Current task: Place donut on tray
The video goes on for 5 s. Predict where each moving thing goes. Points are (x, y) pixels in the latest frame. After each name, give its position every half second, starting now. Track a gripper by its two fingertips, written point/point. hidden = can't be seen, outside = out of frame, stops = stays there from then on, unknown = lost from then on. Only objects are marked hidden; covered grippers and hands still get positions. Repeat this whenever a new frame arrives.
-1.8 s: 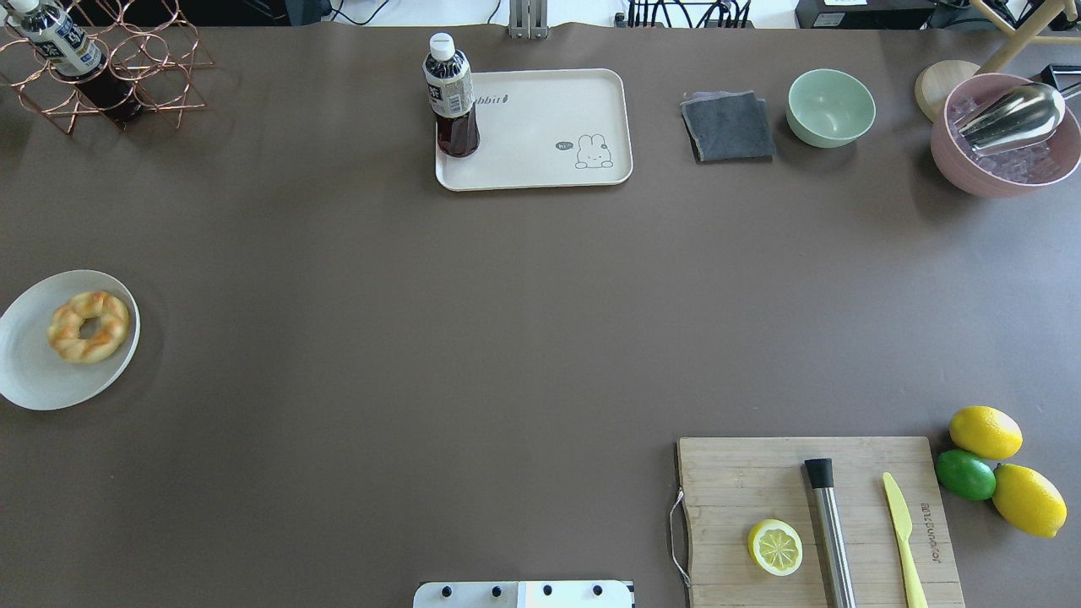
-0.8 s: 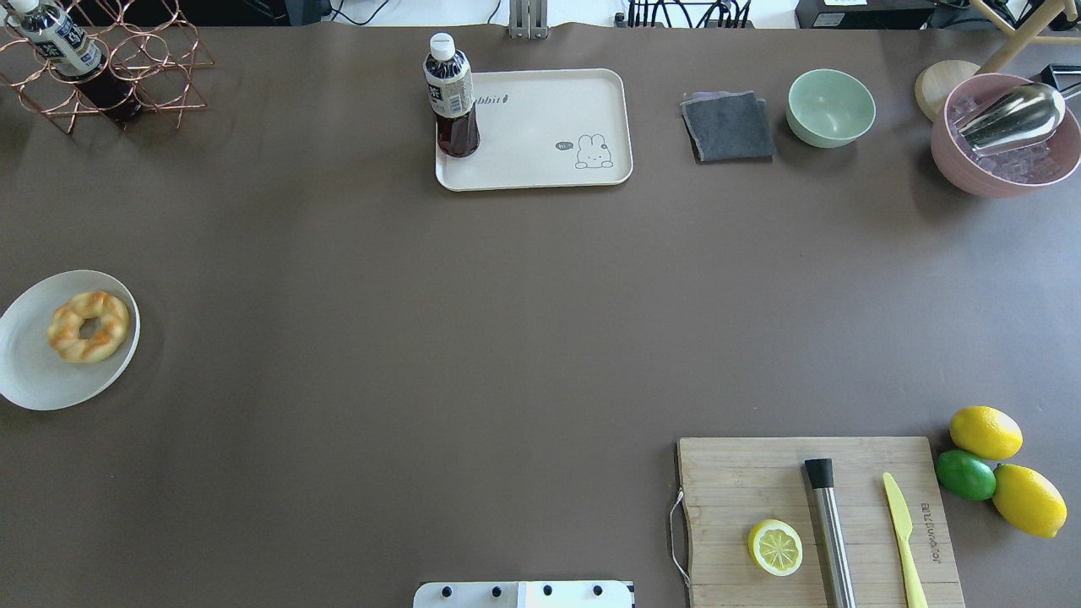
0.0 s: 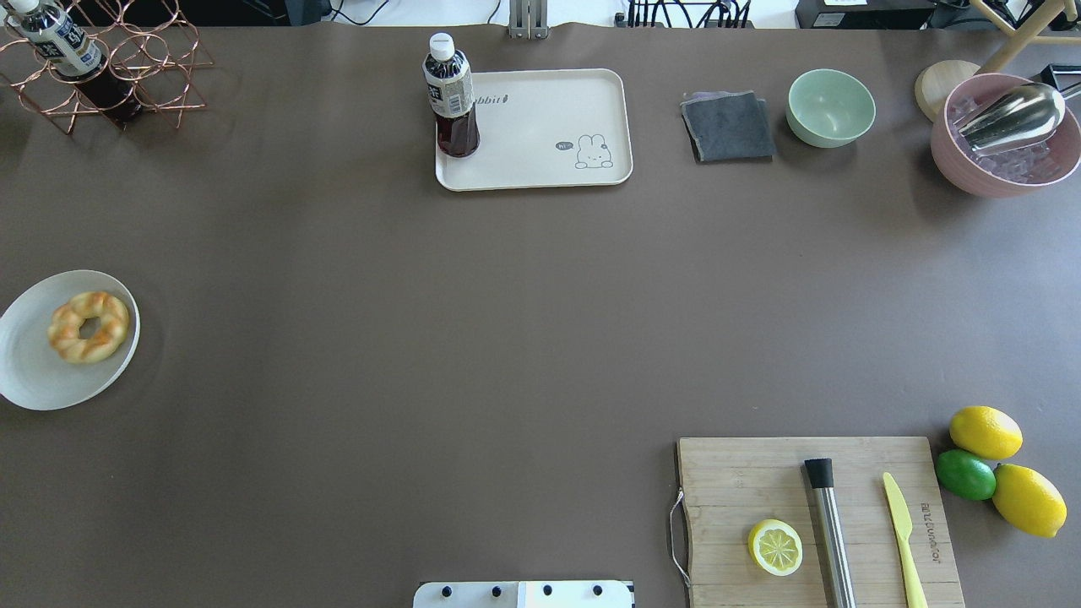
robot's left gripper: outside outside outside outside outside outside outside outside outside/(8, 334) stops

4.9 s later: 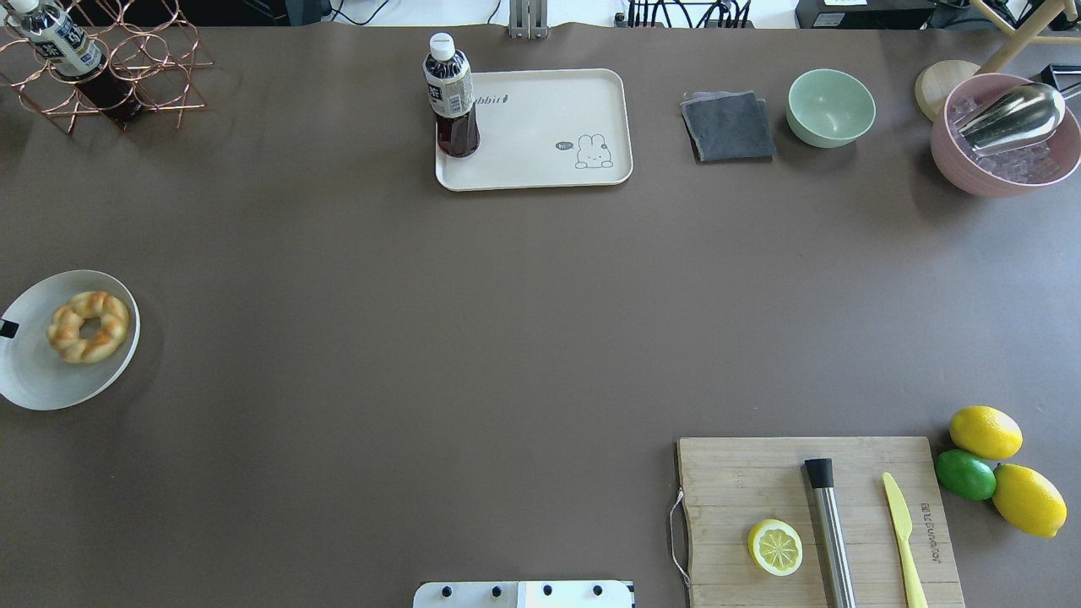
white round plate: (66, 339) (70, 341) (74, 343) (95, 319) (165, 254) (285, 229) (370, 245) (456, 261) (491, 269) (519, 274) (547, 280)
golden twisted donut: (88, 326) (93, 328) (99, 329) (118, 306) (183, 241) (296, 213) (377, 229) (458, 245) (491, 251) (517, 256) (543, 262)
robot's left gripper: outside/(10, 334) outside/(10, 330) (6, 329)/(7, 329) (28, 315)/(29, 315) (86, 258)/(86, 258) (227, 235)/(228, 235) (348, 268)/(349, 268) (380, 279)/(381, 278) (405, 272)/(406, 272) (441, 283)/(442, 282) (462, 298)/(463, 298)
robot's right gripper: outside outside outside outside outside outside outside (955, 173)/(1016, 186) (814, 173)/(876, 192) (691, 241)/(754, 259) (648, 257)/(713, 275)

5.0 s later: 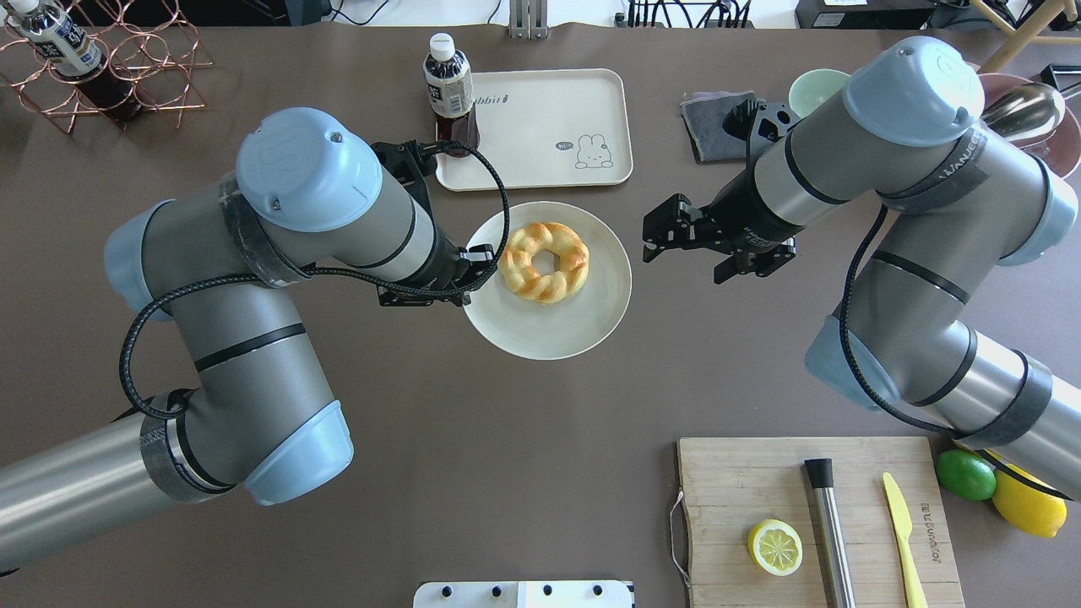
white round plate: (547, 280) (551, 279) (555, 277) (559, 275) (558, 276) (557, 277) (559, 272) (558, 279) (567, 249) (574, 192) (581, 135)
golden twisted donut: (544, 262) (548, 260) (552, 258) (556, 257) (556, 257) (556, 257) (557, 255) (557, 261) (568, 233) (578, 177) (589, 121)
robot's left gripper: (462, 299)/(464, 298) (472, 296)/(474, 296) (474, 296)/(476, 296) (474, 296)/(475, 296) (475, 296)/(476, 296) (475, 296)/(477, 295) (456, 301)/(495, 288) (439, 300)/(510, 276) (390, 240)/(461, 211) (265, 199)/(338, 180) (198, 179)/(270, 153)
robot's right gripper: (647, 256)/(713, 275) (618, 266)/(680, 286) (613, 275)/(671, 291) (624, 283)/(651, 290) (633, 285)/(642, 288) (635, 286)/(637, 286) (637, 283)/(639, 284) (637, 288)/(639, 288) (648, 290)/(651, 290) (669, 236)/(672, 237) (659, 167)/(661, 168)

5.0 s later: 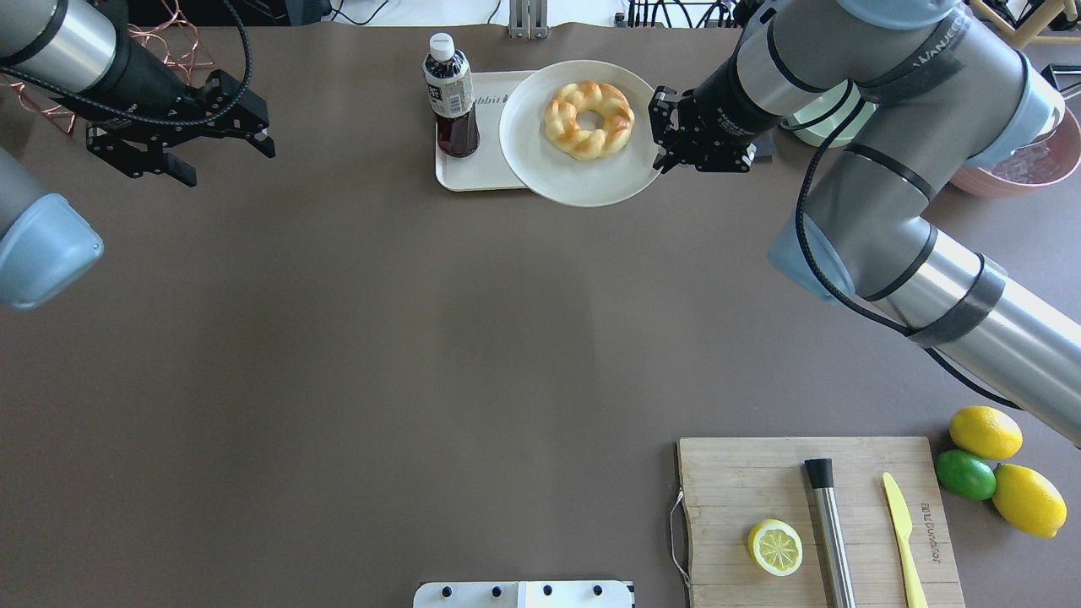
white round plate: (581, 133) (580, 91) (572, 83) (563, 109) (556, 127) (552, 115) (556, 100) (554, 109) stops
golden twisted donut: (589, 120) (587, 79) (579, 74) (569, 100) (562, 118) (559, 108) (563, 93) (560, 102) stops
robot's left gripper: (196, 178)/(269, 152) (111, 159)/(184, 133) outside/(3, 149) outside outside outside outside outside outside outside outside
robot's right gripper: (658, 165)/(660, 166) (638, 113)/(640, 114) (625, 122)/(626, 124) (606, 154)/(607, 156) (600, 176)/(602, 177) (603, 152)/(604, 154) (605, 135)/(606, 136) (596, 137)/(610, 151) (593, 76)/(635, 118) (711, 81)/(767, 123) (940, 169)/(1024, 176)

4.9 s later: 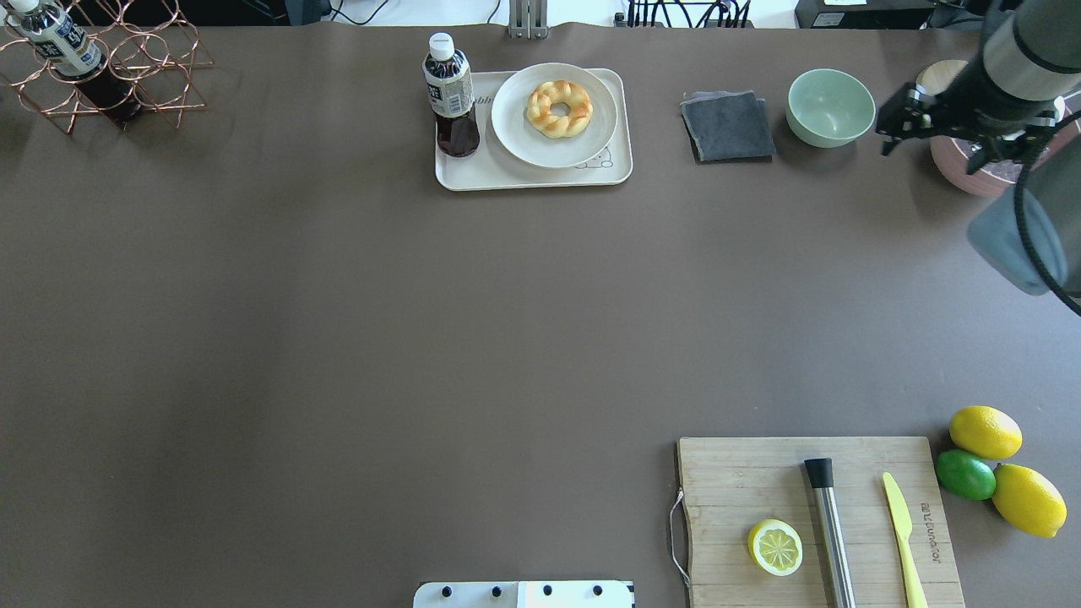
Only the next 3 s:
robot's right gripper: (882, 147)/(959, 165) outside outside outside outside outside outside

